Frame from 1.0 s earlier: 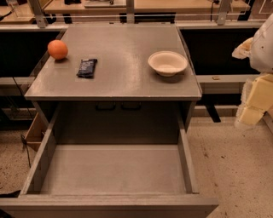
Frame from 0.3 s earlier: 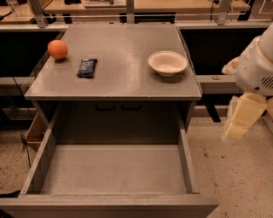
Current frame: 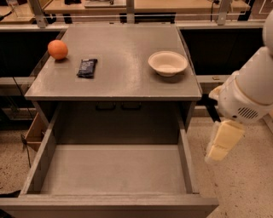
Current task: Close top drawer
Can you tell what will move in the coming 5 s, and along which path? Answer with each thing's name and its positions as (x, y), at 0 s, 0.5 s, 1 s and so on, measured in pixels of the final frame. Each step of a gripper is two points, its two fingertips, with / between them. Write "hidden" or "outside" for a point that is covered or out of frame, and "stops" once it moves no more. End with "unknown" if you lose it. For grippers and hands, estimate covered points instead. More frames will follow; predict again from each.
grey top drawer: (113, 161) (113, 161) (113, 161) (113, 161) (113, 161) (113, 158) (113, 151) (113, 142) (114, 134) (114, 132) (114, 131)
robot gripper with yellow fingers: (211, 161)/(210, 95) (189, 188)/(191, 122) (166, 213)/(170, 145) (144, 216)/(152, 155) (127, 216)/(139, 160) (120, 208)/(128, 174) (119, 195)/(124, 176) (117, 179)/(122, 161) (115, 163)/(119, 146) (121, 164)/(133, 121) (130, 164)/(139, 127)

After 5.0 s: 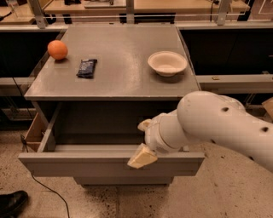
grey top drawer: (114, 131) (114, 131) (114, 131) (114, 131) (114, 131) (114, 130) (115, 123) (115, 116) (116, 109) (116, 105) (116, 105)
robot gripper with yellow fingers: (130, 164)/(139, 127) (134, 171)/(137, 154) (128, 182)/(129, 178) (127, 186)/(128, 181) (130, 182)/(131, 177) (135, 173)/(136, 170) (141, 161)/(142, 158) (141, 149)/(142, 146) (141, 136)/(142, 133) (140, 130)/(141, 127) (139, 130)/(140, 128)

